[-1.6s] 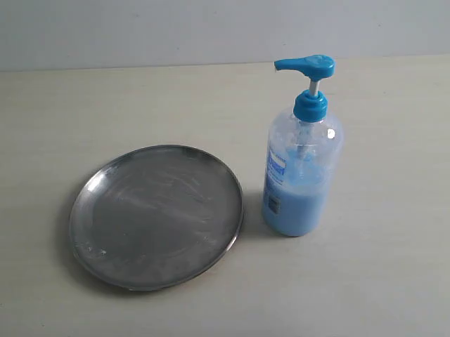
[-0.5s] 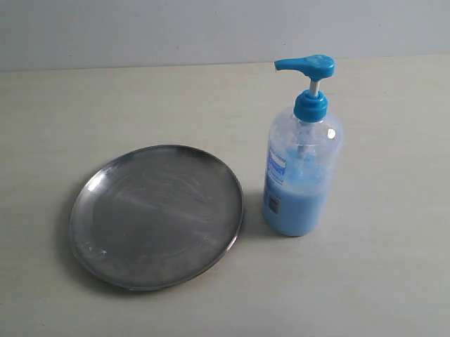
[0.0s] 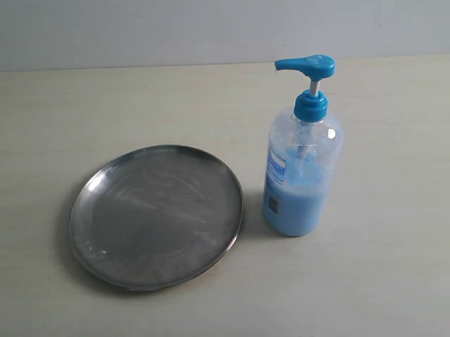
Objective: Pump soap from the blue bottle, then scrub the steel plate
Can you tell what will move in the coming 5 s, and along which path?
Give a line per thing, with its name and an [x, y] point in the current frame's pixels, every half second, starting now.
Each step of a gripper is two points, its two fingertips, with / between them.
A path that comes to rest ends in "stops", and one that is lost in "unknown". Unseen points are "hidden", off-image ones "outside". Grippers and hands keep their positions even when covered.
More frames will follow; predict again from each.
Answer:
robot's right gripper: outside outside outside outside outside outside [389, 144]/[390, 144] [400, 175]/[400, 175] [381, 171]/[382, 171] [371, 176]/[380, 173] [320, 204]/[383, 168]

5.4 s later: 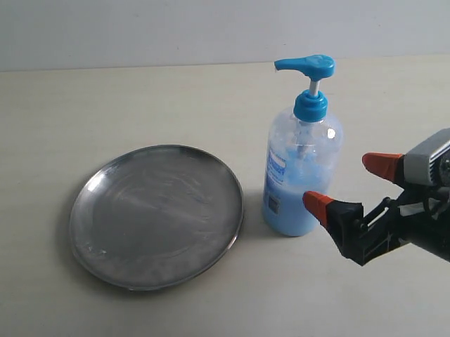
blue soap pump bottle: [302, 158] [302, 158] [302, 158] [302, 158] [301, 157] [296, 153] [288, 152] [276, 154] [271, 156] [264, 156] [255, 155]
robot's right gripper: [304, 196]/[363, 162] [295, 182]/[357, 156] [288, 191]/[358, 169] [265, 178]/[339, 157] [264, 161]/[339, 148] [262, 151]/[325, 140] [256, 154]/[318, 132] [246, 164]/[305, 132] [240, 169]/[297, 134] [239, 170]/[295, 134] [228, 169]/[282, 132]

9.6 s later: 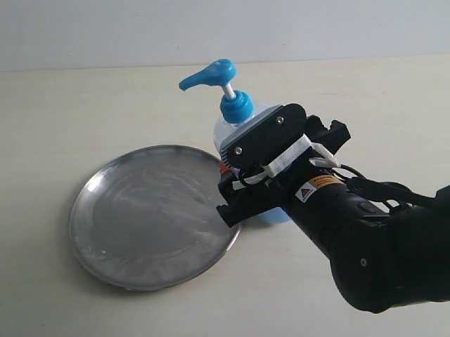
robot's left gripper: outside outside [12, 122]/[13, 122] [44, 54]/[44, 54] [124, 36]/[124, 36] [189, 30]/[189, 30] [212, 44]/[212, 44] [216, 47]/[217, 47] [221, 53]/[221, 53] [222, 58]/[222, 58] [221, 62]/[222, 62]

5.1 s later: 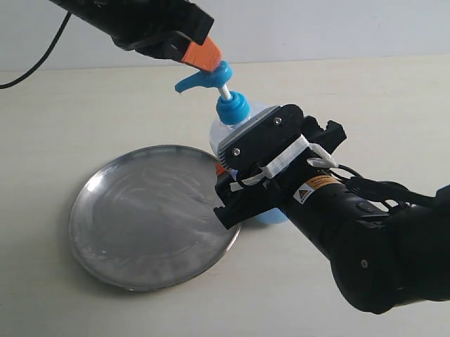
blue soap pump bottle: [248, 152] [248, 152] [247, 153] [246, 153] [249, 154] [255, 154] [252, 155] [247, 152] [256, 147] [277, 145] [297, 137]
robot's left gripper: [222, 64]/[223, 64] [224, 68]/[224, 68] [224, 71]/[225, 71] [224, 80]/[225, 81] [230, 94]/[230, 94] [240, 104]/[241, 104] [211, 167]/[211, 167] [174, 24]/[174, 24] outside outside outside
robot's right gripper: [221, 167]/[273, 129] [221, 167]/[273, 129] [219, 168]/[270, 129] [218, 168]/[269, 129] [219, 168]/[270, 129] [222, 166]/[274, 128] [217, 168]/[268, 127] [217, 168]/[269, 128] [228, 161]/[283, 128] [245, 151]/[307, 130] [263, 141]/[331, 125]

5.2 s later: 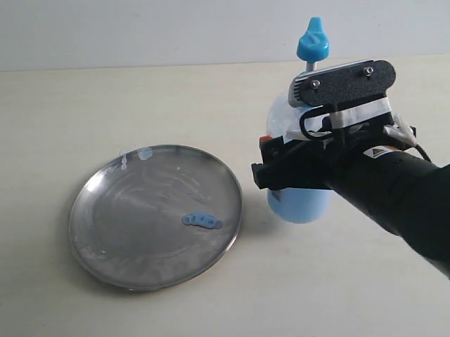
blue soap pump bottle: [303, 133] [323, 138] [333, 138] [337, 143] [340, 147] [340, 147] [340, 147] [340, 147] [335, 146] stops
robot's right gripper: [264, 141]/[332, 125] [285, 141]/[349, 127] [296, 141]/[359, 130] [302, 149]/[365, 139] [300, 141]/[372, 128] [304, 113]/[383, 97] [328, 100]/[414, 78] [294, 91]/[372, 52] [286, 105]/[357, 52] [308, 72]/[387, 11] outside

